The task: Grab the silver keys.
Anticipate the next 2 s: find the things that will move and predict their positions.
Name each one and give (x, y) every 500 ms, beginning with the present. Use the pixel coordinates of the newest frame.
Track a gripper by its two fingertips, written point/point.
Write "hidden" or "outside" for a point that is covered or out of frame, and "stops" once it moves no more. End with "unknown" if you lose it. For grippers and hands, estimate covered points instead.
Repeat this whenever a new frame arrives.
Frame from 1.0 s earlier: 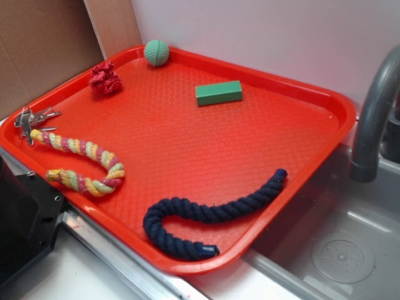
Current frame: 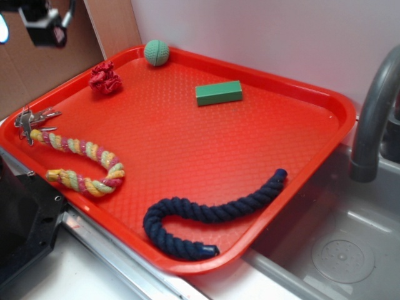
silver keys: (34, 122) (34, 122) (34, 126) (44, 120) (81, 77)
robot's right gripper: (7, 42)/(54, 46) outside/(41, 107) (15, 128)/(43, 131) (32, 132)/(43, 134) (69, 60)/(80, 62)

